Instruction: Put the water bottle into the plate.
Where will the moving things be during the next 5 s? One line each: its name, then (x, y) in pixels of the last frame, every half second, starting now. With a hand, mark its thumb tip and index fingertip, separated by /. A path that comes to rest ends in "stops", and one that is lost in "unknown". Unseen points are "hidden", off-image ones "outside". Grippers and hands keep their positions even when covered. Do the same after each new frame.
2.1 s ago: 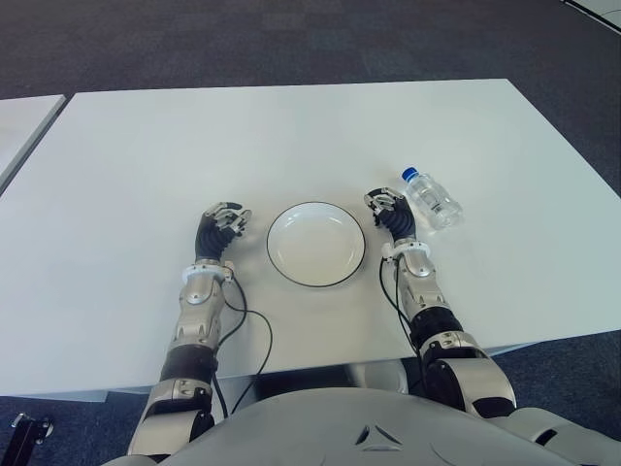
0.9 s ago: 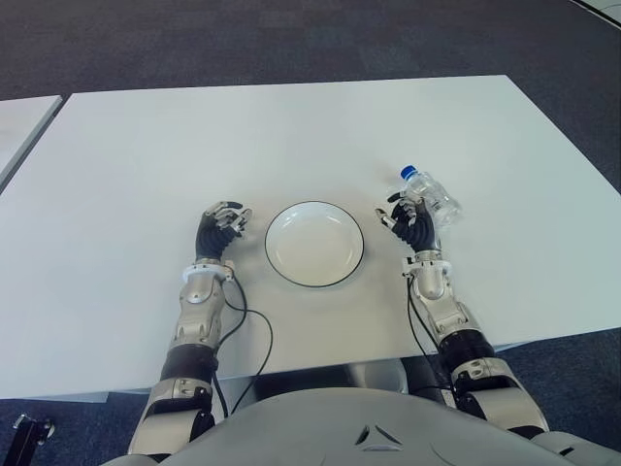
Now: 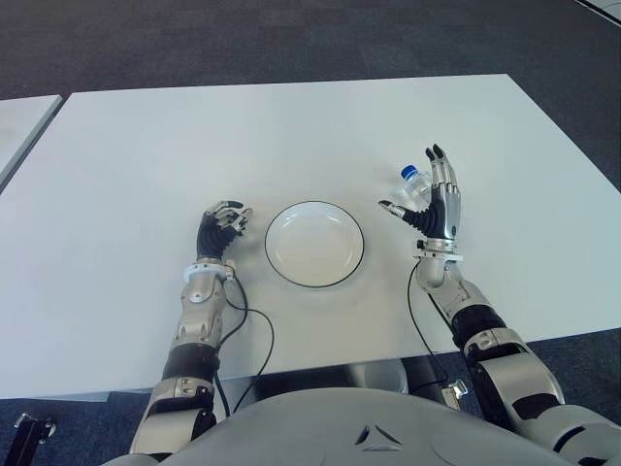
right robot hand: (379, 203)/(427, 149) (379, 193)/(430, 146) (378, 186)/(428, 148) (384, 186)/(428, 153) (389, 186)/(429, 159) (393, 188)/(430, 164) (395, 193)/(432, 169) (397, 197)/(435, 175) (401, 195)/(440, 173) (402, 190)/(440, 170) (400, 186)/(436, 167)

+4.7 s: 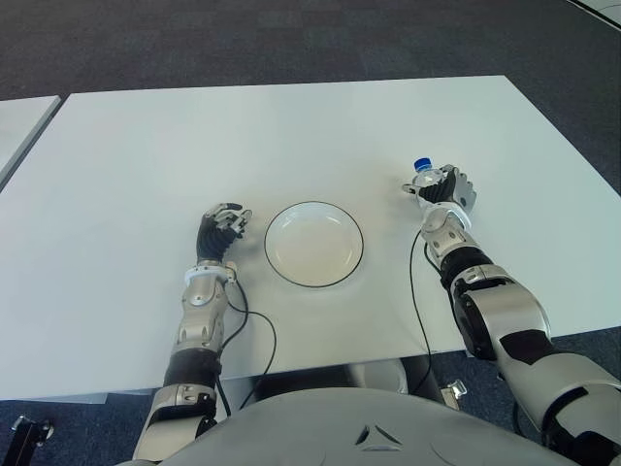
clear water bottle with blue cap: (434, 192) (428, 190) (417, 184) (388, 174) (340, 186) (319, 210) (320, 231) (320, 251) stops
right robot hand: (403, 187)/(441, 169) (398, 185)/(434, 166) (387, 180)/(421, 158) (354, 176)/(386, 142) (307, 201)/(329, 156) (292, 234)/(300, 186) (299, 256)/(296, 213) (306, 279)/(292, 240) (306, 280)/(287, 232) (307, 281)/(282, 224) (296, 272)/(279, 217)

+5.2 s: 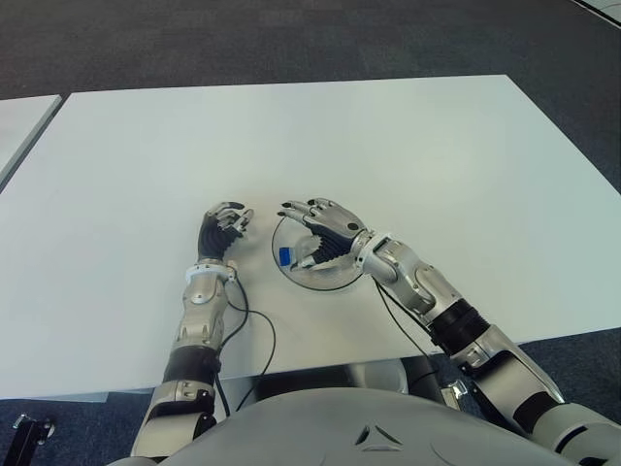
right robot hand: (291, 268)/(278, 214) (286, 250)/(281, 184) (290, 249)/(299, 173) (310, 206)/(367, 140) (342, 182)/(413, 132) (384, 172)/(443, 143) (387, 170)/(440, 137) (394, 173)/(414, 158) (397, 186)/(402, 170) (389, 202)/(390, 186) (383, 205)/(382, 190)

